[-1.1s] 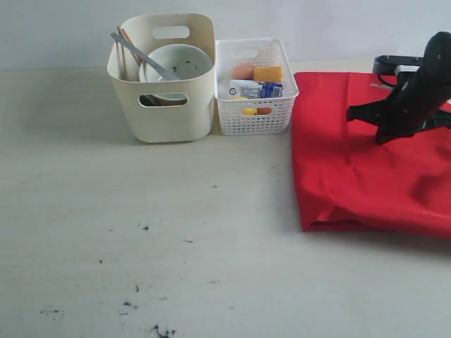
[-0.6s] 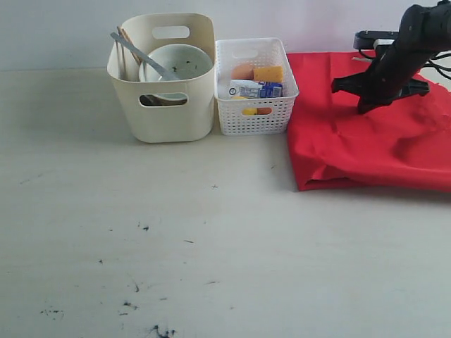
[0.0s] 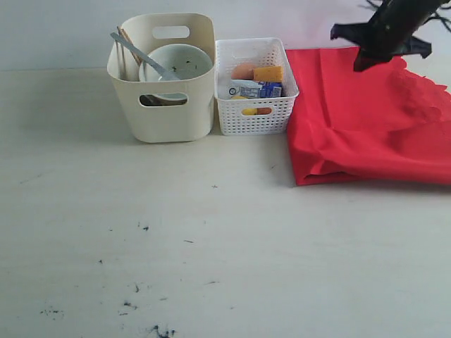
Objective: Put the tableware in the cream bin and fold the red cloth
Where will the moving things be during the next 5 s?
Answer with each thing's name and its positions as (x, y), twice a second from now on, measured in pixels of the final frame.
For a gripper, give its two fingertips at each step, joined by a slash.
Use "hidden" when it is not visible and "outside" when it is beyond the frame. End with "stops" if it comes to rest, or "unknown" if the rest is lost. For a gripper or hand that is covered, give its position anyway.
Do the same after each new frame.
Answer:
robot's left gripper: outside outside/(19, 151) outside/(25, 168) outside/(44, 160) outside outside outside outside outside outside outside
robot's right gripper: (355, 70)/(356, 70) outside outside outside outside outside outside outside stops

